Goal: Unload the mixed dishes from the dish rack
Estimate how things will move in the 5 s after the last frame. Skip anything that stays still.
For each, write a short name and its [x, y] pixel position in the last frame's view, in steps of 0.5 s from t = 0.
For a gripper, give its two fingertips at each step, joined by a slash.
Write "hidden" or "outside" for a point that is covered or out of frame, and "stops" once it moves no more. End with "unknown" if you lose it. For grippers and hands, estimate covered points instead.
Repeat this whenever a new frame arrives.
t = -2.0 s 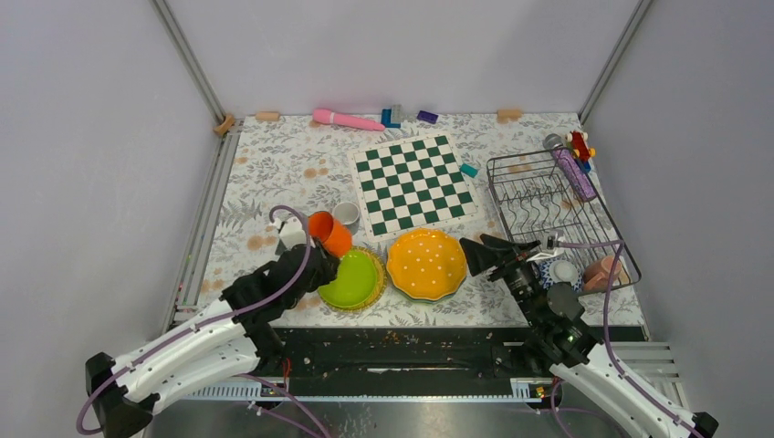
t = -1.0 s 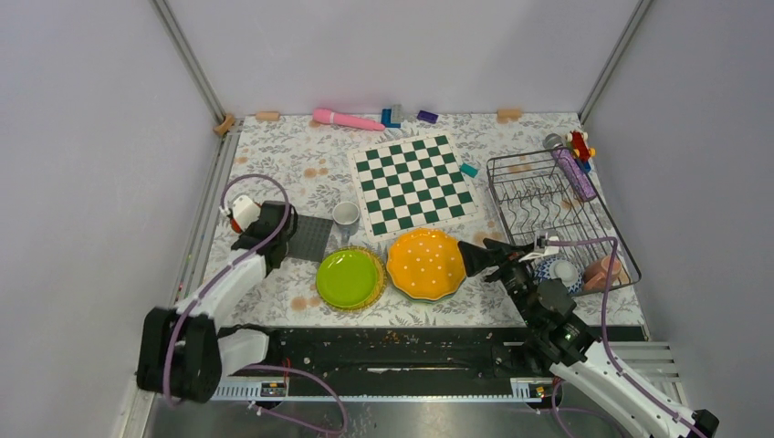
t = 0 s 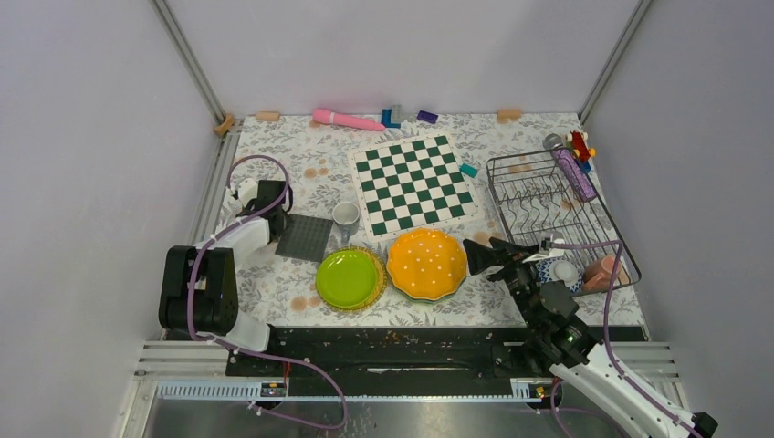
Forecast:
pink mug: [601, 272] [601, 272] [601, 272] hidden [601, 272] [601, 272] [601, 272] [601, 272] [599, 272] [598, 269] [595, 252]
robot's left gripper: [272, 230]/[280, 223] [262, 235]/[287, 212] [277, 225]/[302, 205] [317, 226]/[339, 223] stops
robot's right gripper: [465, 239]/[490, 237] [467, 241]/[493, 240] [484, 236]/[514, 243] [528, 214]/[566, 231] [572, 224]/[605, 249] [593, 240]/[619, 269] [598, 241]/[621, 271] [593, 246]/[615, 274] [591, 253]/[611, 277] [594, 254]/[611, 274] [596, 236]/[613, 258]

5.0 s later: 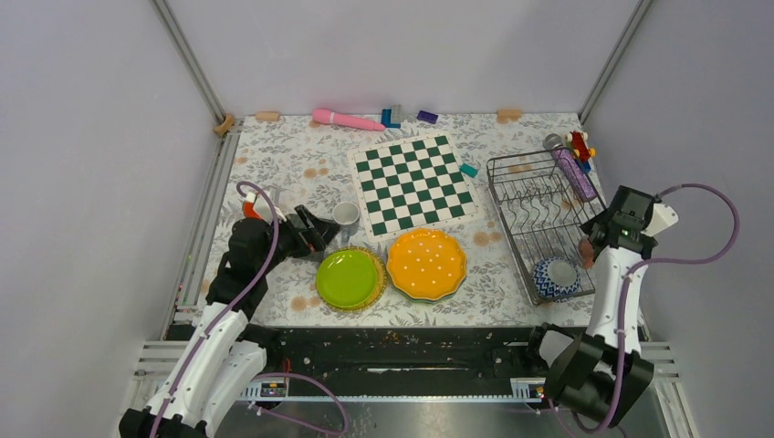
pink mug: [595, 250] [559, 214] [488, 206] [454, 218] [437, 227] [427, 226] [429, 224] [420, 232] [408, 249] [325, 254] hidden
robot's left gripper: [315, 231]/[339, 225] [321, 231]/[344, 227] [358, 236]/[368, 241] [408, 247]/[416, 254] [423, 242]/[430, 246] [425, 245]/[433, 249] [430, 244]/[432, 245] [421, 251]/[422, 252] [407, 268]/[409, 269] [333, 275]/[336, 274] [277, 273]/[279, 270]
robot's right gripper: [595, 232]/[612, 254] [571, 188]/[584, 207] [493, 197]/[498, 206] [459, 212]/[458, 221] [444, 218]/[439, 231] [434, 220]/[428, 232] [438, 218]/[432, 229] [427, 221]/[426, 235] [456, 219]/[473, 229] [459, 231]/[486, 239] [468, 230]/[497, 237]

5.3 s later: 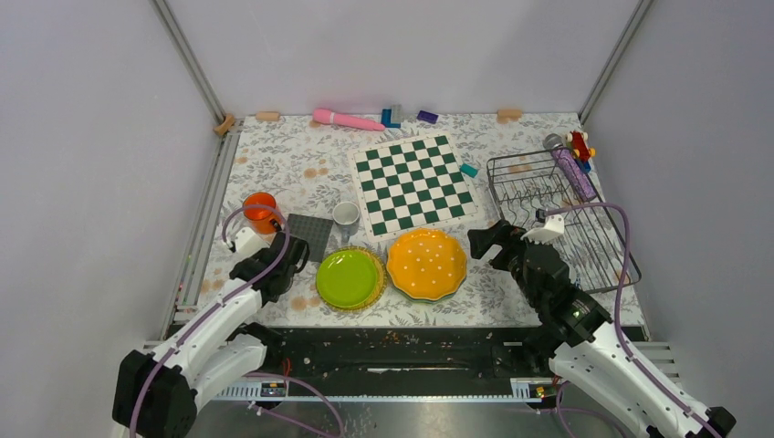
robot's left gripper: [275, 273]/[278, 271] [280, 275]/[282, 273] [277, 280]/[289, 268] [268, 286]/[291, 258] [272, 267]/[297, 243] [306, 250]/[331, 235] [340, 233]/[366, 224] [360, 225]/[388, 226] [365, 221]/[392, 226] stops
robot's right gripper: [470, 231]/[499, 238] [471, 230]/[501, 238] [474, 229]/[504, 236] [478, 231]/[509, 239] [484, 226]/[518, 235] [514, 222]/[549, 237] [546, 238]/[575, 262] [555, 245]/[584, 272] [548, 258]/[577, 284] [553, 264]/[575, 283] [555, 258]/[570, 270]

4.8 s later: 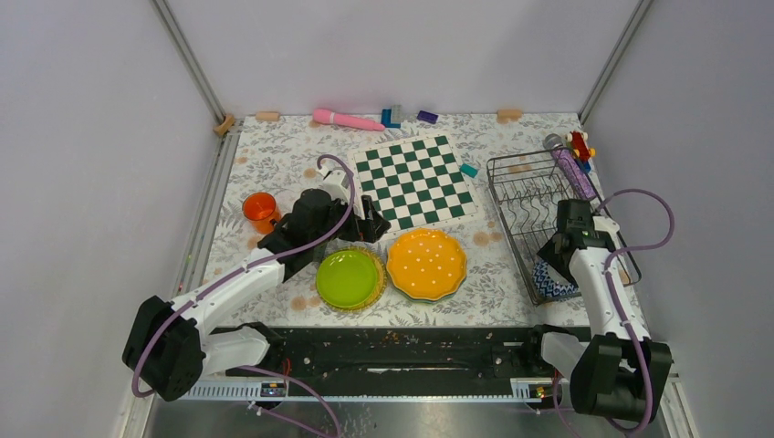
blue and white patterned bowl with pink interior: [558, 276] [555, 272] [554, 267] [557, 263] [563, 236] [545, 219] [503, 211] [471, 214] [452, 216] [445, 220] [423, 224]
robot's left gripper: [361, 219]/[389, 223] [361, 218]/[389, 223] [361, 218]/[389, 223] [361, 218]/[389, 223] [364, 218]/[391, 223] [381, 221]/[401, 229] [410, 224]/[421, 233] [437, 215]/[444, 220] [449, 220]/[451, 221] [452, 222]/[452, 222] [427, 232]/[428, 232]
robot's right gripper: [551, 262]/[572, 279] [554, 256]/[569, 269] [554, 252]/[569, 267] [559, 249]/[574, 264] [566, 233]/[580, 249] [556, 220]/[569, 232] [510, 211]/[518, 218] [473, 219]/[480, 224] [461, 216]/[467, 221] [462, 215]/[468, 220] [478, 224]/[495, 233]

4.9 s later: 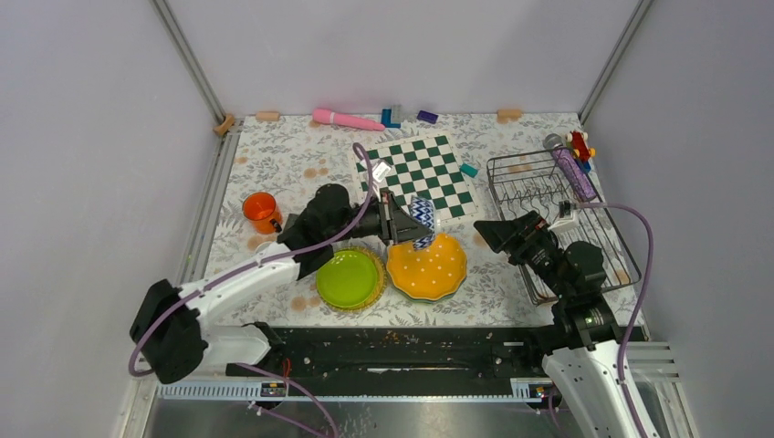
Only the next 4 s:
blue and white patterned bowl with pink interior: [423, 224] hidden [318, 171] [314, 179] stops
robot's left gripper: [431, 231]/[432, 231] [370, 224]/[371, 224] [329, 165]/[330, 165] [330, 179]/[330, 179] [330, 187]/[332, 187] [330, 189]/[335, 189] [324, 186]/[344, 185] [302, 174]/[337, 168] [283, 220]/[314, 211]
robot's right gripper: [476, 222]/[491, 231] [493, 238]/[518, 251] [494, 241]/[520, 254] [497, 244]/[524, 258] [497, 244]/[524, 258] [497, 244]/[525, 258] stops

